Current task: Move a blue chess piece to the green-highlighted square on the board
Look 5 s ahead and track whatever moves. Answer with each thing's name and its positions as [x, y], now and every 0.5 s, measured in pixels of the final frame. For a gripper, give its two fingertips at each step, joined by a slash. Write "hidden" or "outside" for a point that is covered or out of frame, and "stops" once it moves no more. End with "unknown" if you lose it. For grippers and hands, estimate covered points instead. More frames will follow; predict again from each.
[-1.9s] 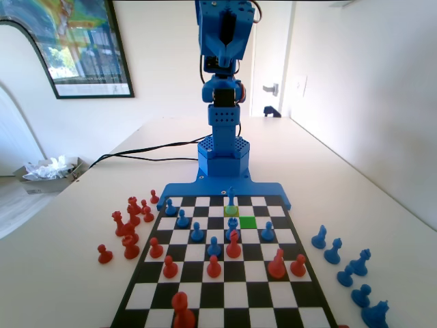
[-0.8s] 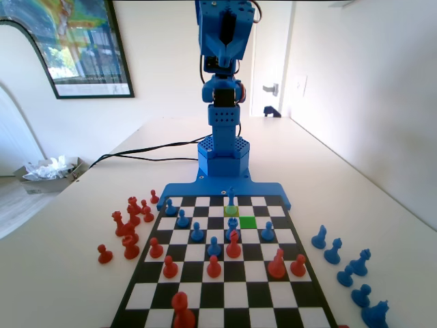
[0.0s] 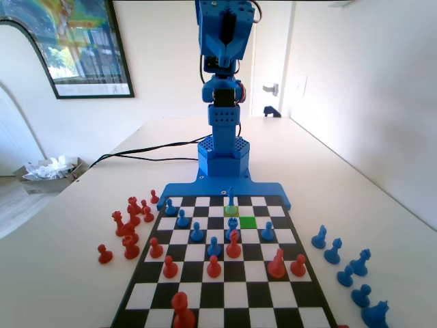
gripper: [219, 82]/[219, 82] [223, 72]/[223, 72] [226, 113]/[226, 113] [224, 164]/[224, 164] [221, 175]/[225, 174] [227, 185]/[237, 181] [237, 196]/[245, 192] [238, 200]/[247, 196] [232, 209]/[242, 205] [231, 211]/[240, 207] [233, 212]/[237, 210]

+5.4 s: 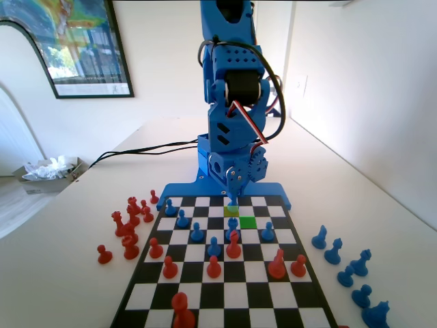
blue chess king: [233, 200] [249, 198] [252, 209] [252, 215] [252, 218] [251, 215] stops
gripper: [233, 208]/[236, 207] [250, 211]/[253, 209] [250, 222]/[253, 221] [251, 230]/[254, 229] [251, 229]/[253, 228] [246, 223]/[249, 222] [249, 231]/[253, 230] [248, 227]/[251, 225] [248, 227]/[251, 226] [245, 229]/[251, 226] [251, 215]/[258, 212]

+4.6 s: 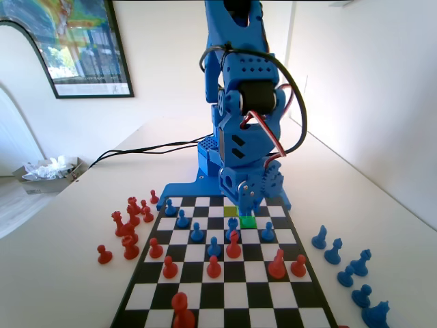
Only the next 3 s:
gripper: [244, 228]/[251, 226] [254, 208]/[260, 206] [262, 157]/[262, 157] [236, 63]/[236, 63] [221, 41]/[221, 41] [221, 84]/[221, 84] [220, 84]/[222, 85]

